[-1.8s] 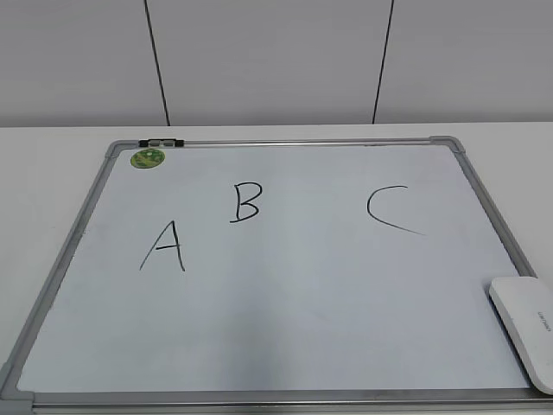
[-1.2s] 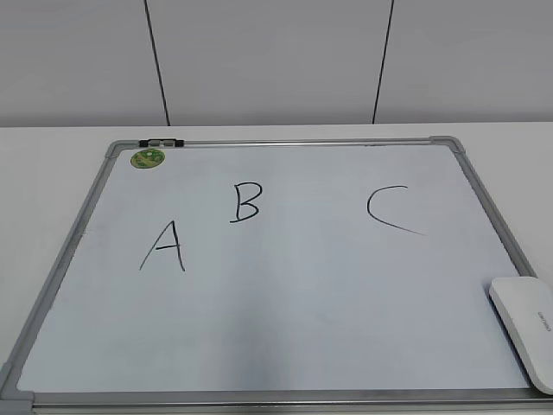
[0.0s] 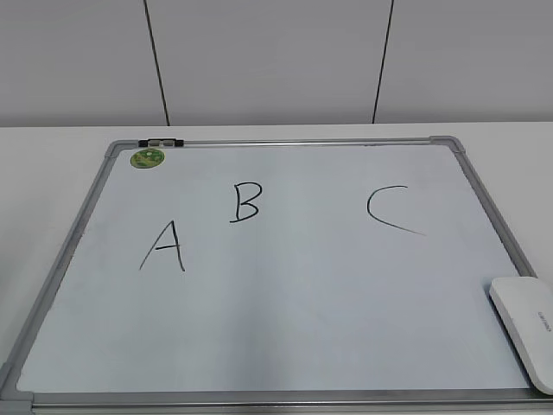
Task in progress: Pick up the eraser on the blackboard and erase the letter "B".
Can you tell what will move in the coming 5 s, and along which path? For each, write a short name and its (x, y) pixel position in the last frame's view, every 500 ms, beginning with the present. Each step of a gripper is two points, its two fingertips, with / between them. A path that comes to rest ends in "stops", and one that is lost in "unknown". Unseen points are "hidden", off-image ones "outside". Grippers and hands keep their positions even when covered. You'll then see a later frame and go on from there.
left gripper: outside outside (0, 237)/(33, 233) (15, 240)/(48, 237) (31, 243)/(64, 241) (42, 245)/(72, 244) (48, 247)/(74, 246) (53, 247)/(73, 248) (57, 247)/(73, 247) (61, 247)/(73, 247) (63, 247)/(73, 246)

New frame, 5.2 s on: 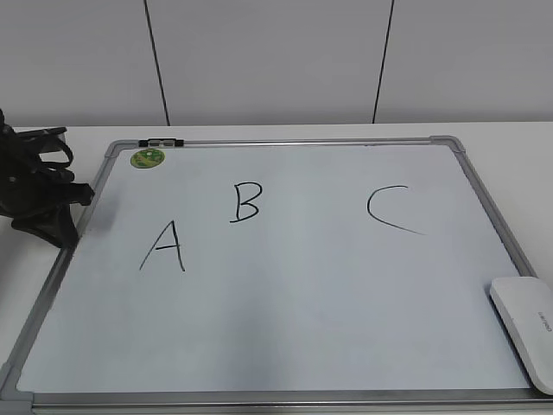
white board eraser: (535, 333) (535, 333) (535, 333) (535, 333) (535, 333) (535, 333) (535, 333) (535, 333) (535, 333) (529, 306) (520, 261)
right gripper: outside outside outside (535, 344)/(551, 341) (529, 349)/(551, 345) (523, 353)/(551, 349) (517, 358)/(551, 353) (518, 359)/(551, 353) (519, 361)/(551, 353) (514, 333)/(551, 324) (505, 285)/(551, 276)

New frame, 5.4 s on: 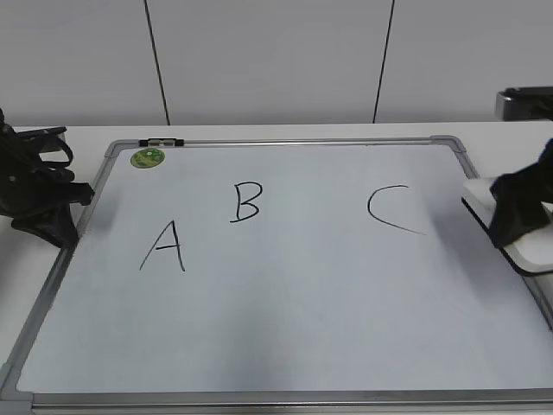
white board eraser: (513, 226) (399, 166) (305, 179) (280, 178) (277, 182) (276, 184) (276, 181) (263, 190) (248, 199) (233, 209) (248, 203)
right gripper: (499, 246)/(551, 237) (383, 189)/(435, 170) (295, 202)/(336, 181) (271, 201)/(309, 179) (269, 204)/(305, 182) (269, 206)/(306, 184) (270, 203)/(306, 181) (257, 213)/(292, 189) (243, 223)/(278, 198) (229, 233)/(263, 207) (242, 225)/(276, 200)

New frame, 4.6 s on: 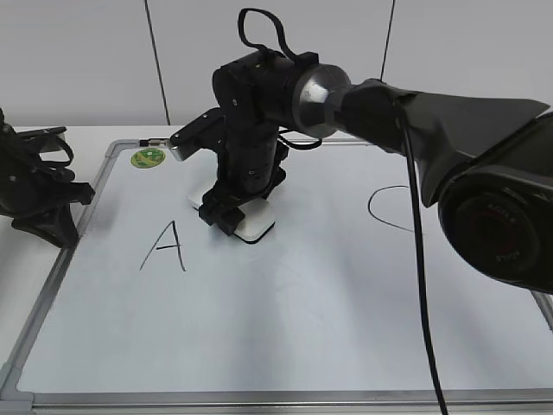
white board eraser: (232, 210) (251, 201) (281, 189) (309, 173) (334, 126) (441, 148) (497, 186) (494, 218) (492, 225) (489, 230) (488, 233)
left gripper: (63, 247)/(73, 246) (63, 247)/(73, 246) (63, 247)/(73, 246) (63, 247)/(73, 246) (63, 247)/(73, 246) (63, 247)/(73, 246) (63, 247)/(73, 246) (63, 247)/(73, 246) (62, 247)/(73, 245) (62, 246)/(74, 244) (52, 220)/(76, 218)
right gripper: (227, 234)/(261, 208) (246, 224)/(280, 199) (274, 211)/(310, 186) (302, 196)/(339, 171) (325, 149)/(364, 124) (424, 168)/(476, 148) (477, 202)/(534, 189) (473, 231)/(529, 226) (476, 232)/(532, 229) (479, 230)/(536, 230) (490, 229)/(546, 229)

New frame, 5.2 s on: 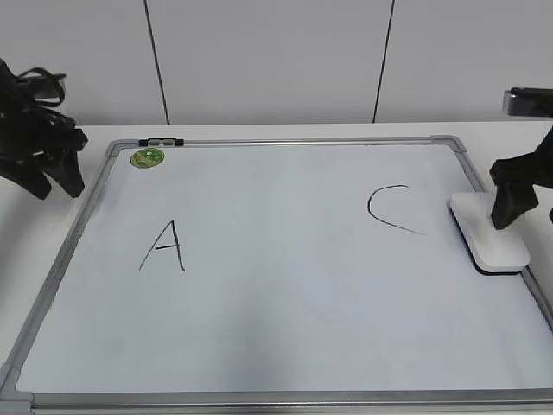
left gripper: (43, 198)/(77, 196) (12, 134)/(32, 131) outside outside outside outside outside outside outside outside outside
right gripper: (499, 228)/(551, 227) (529, 194)/(551, 193) outside outside outside outside outside outside outside outside outside

